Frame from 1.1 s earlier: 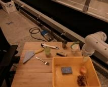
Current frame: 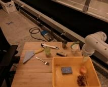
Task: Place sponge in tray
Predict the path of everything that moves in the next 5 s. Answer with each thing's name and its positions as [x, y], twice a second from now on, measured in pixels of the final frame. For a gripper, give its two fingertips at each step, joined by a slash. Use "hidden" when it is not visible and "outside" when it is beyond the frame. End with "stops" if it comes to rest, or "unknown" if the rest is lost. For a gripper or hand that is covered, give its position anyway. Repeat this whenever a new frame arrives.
robot's right gripper: [84, 62]/[81, 52] [84, 62]/[81, 52] [84, 62]/[81, 52] [84, 62]/[81, 52] [82, 67]/[78, 56] [78, 75]/[72, 64] [76, 75]/[71, 65] [70, 76]/[65, 66] [70, 76]/[65, 66] [69, 75]/[64, 66] [68, 75]/[64, 68]

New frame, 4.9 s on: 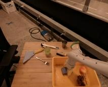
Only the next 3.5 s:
blue sponge: [66, 71] [67, 71] [70, 68] [74, 66] [74, 67] [71, 70] [69, 71] [69, 71]
robot's right gripper: [68, 76]/[64, 68] [67, 73]/[66, 71] [70, 69]/[70, 68] [75, 66]/[75, 65] [74, 68]/[74, 67] [71, 71]/[70, 69] [71, 76]/[67, 67] [71, 77]/[67, 66]

